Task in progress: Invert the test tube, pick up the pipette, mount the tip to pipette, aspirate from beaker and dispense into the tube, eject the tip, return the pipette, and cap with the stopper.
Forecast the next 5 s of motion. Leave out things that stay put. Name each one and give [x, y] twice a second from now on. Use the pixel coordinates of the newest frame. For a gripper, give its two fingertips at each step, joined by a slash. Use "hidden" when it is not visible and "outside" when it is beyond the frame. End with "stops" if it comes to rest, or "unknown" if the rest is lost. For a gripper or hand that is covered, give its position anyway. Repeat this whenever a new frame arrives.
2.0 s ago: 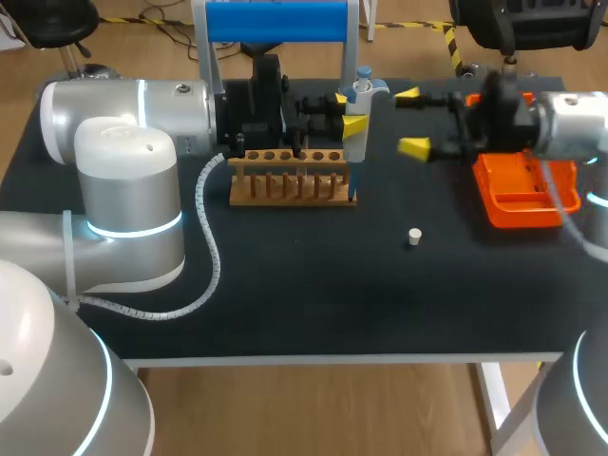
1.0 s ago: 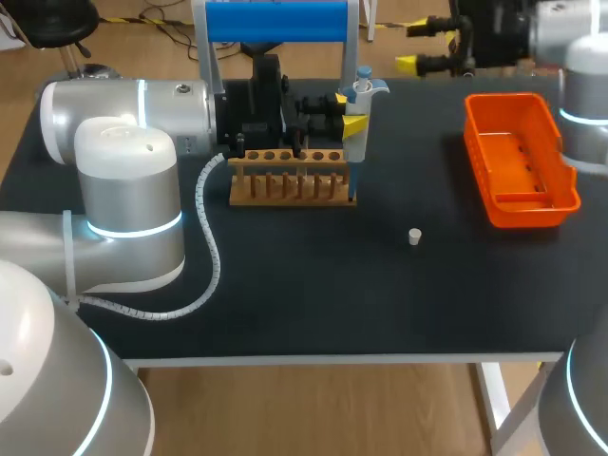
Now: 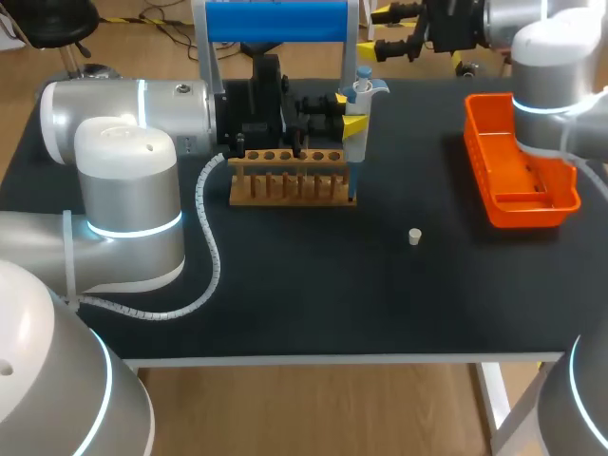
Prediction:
white and blue pipette: [357, 126] [338, 118] [271, 101] [201, 91] [145, 85] [169, 83] [199, 78] [207, 64] [214, 50] [219, 38] [225, 30]
robot's left gripper: [363, 107]/[367, 117] [355, 104]/[359, 115] [277, 77]/[283, 86] [164, 75]/[171, 82] [120, 64]/[132, 69] [164, 61]/[177, 65] [193, 56]/[207, 59] [200, 51]/[214, 53] [204, 38]/[217, 40] [207, 27]/[220, 29] [217, 23]/[230, 25]

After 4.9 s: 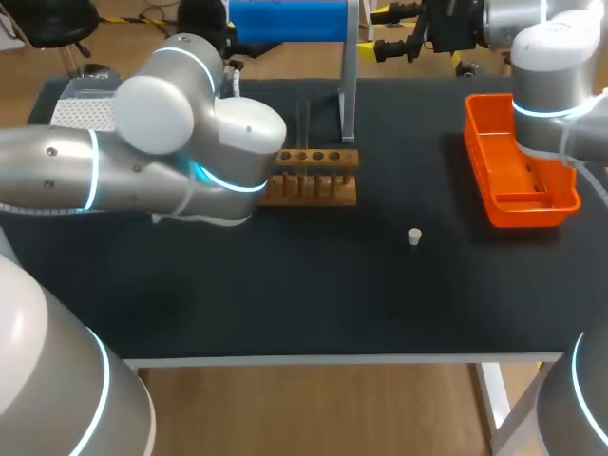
white and blue pipette: [225, 30] hidden hidden hidden hidden hidden hidden hidden [234, 40] stops
robot's left gripper: [215, 24]/[228, 26] [222, 18]/[234, 19] [222, 20]/[235, 21] [223, 18]/[235, 19] [226, 19]/[238, 20] [226, 24]/[238, 25] [218, 27]/[248, 29] [213, 22]/[258, 24] [210, 24]/[258, 30] [210, 40]/[255, 61] [217, 66]/[254, 95]

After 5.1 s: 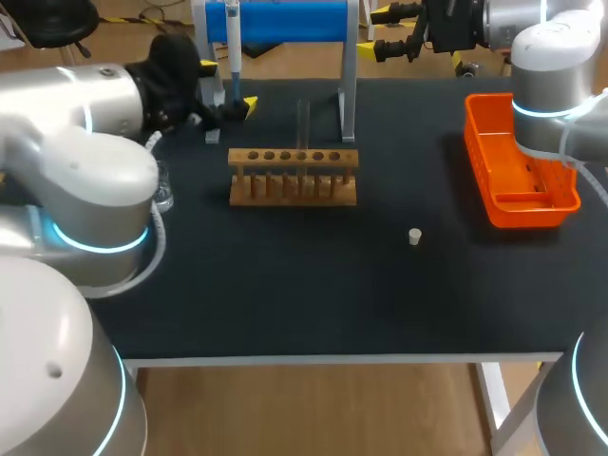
robot's left gripper: [219, 70]/[254, 99] [245, 82]/[268, 116] [255, 84]/[269, 119] [264, 89]/[278, 120] [279, 91]/[293, 122] [294, 93]/[305, 123] [301, 96]/[313, 126] [306, 102]/[319, 131] [313, 110]/[325, 139] [318, 112]/[330, 140] [319, 116]/[331, 144]

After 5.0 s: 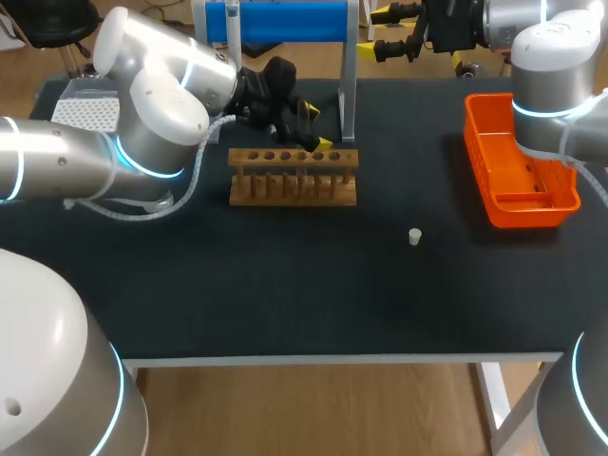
robot's right gripper: [355, 49]/[366, 21] [355, 49]/[366, 21] [355, 49]/[366, 21] [355, 49]/[366, 21] [379, 61]/[391, 31] [446, 138]/[456, 107] [486, 200]/[493, 168] [492, 205]/[499, 171] [454, 224]/[464, 189] [439, 240]/[450, 205] [431, 246]/[442, 220]

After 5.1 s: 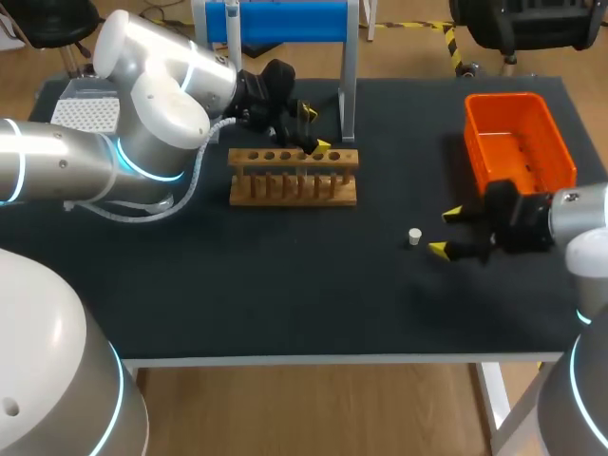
small white stopper: [414, 237] [414, 237] [414, 237] [414, 237] [414, 237] [414, 236] [413, 236] [409, 214] [409, 166] [413, 132] [402, 122]
robot's right gripper: [429, 247]/[440, 221] [422, 248]/[432, 226] [411, 248]/[422, 226] [404, 243]/[416, 223] [404, 242]/[414, 224] [403, 241]/[412, 226] [405, 238]/[408, 232] [400, 222]/[404, 216] [399, 156]/[402, 149] [407, 133]/[410, 126] [405, 129]/[407, 122]

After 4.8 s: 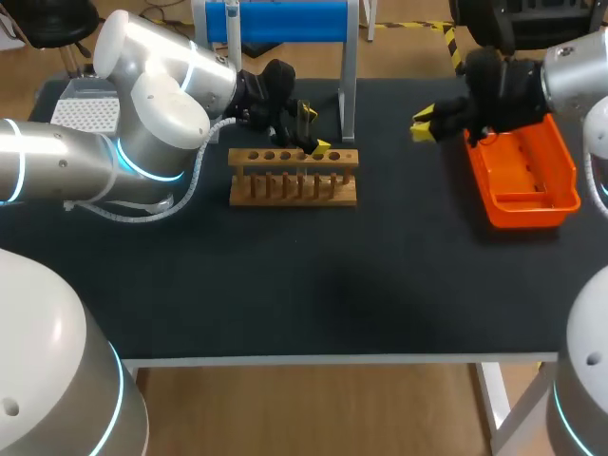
small white stopper: [418, 130] [378, 110] [325, 91] [310, 90] [304, 89] stops
robot's right gripper: [410, 132]/[411, 125] [369, 112]/[370, 105] [316, 94]/[317, 88] [296, 94]/[297, 88] [295, 92]/[296, 86] [296, 93]/[297, 88] [298, 92]/[300, 86] [300, 91]/[301, 85] [300, 92]/[301, 86] [300, 93]/[301, 87] [295, 92]/[297, 86]

